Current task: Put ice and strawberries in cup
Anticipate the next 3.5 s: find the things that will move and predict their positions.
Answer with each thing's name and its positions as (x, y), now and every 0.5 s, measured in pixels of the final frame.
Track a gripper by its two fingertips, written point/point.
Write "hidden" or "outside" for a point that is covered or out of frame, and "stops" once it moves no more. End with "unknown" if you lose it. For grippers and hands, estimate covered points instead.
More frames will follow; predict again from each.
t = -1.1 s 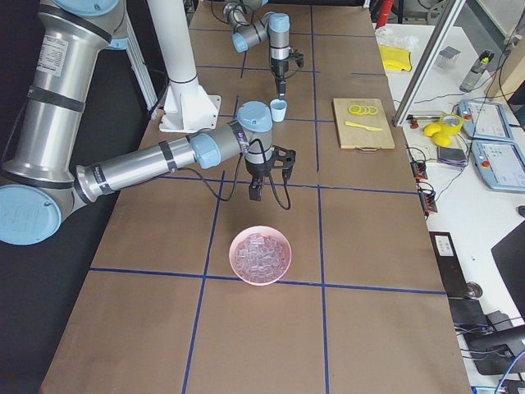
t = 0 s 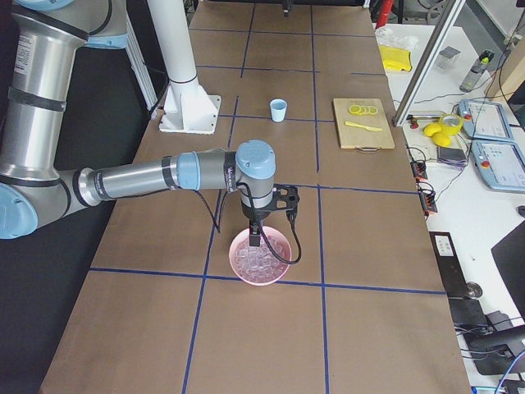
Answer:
robot's left gripper: (288, 12)/(285, 18) outside outside outside stops
robot's right gripper: (259, 214)/(257, 241) (255, 226)/(253, 254) (259, 227)/(258, 255) (261, 239)/(261, 267) (266, 245)/(267, 274) stops

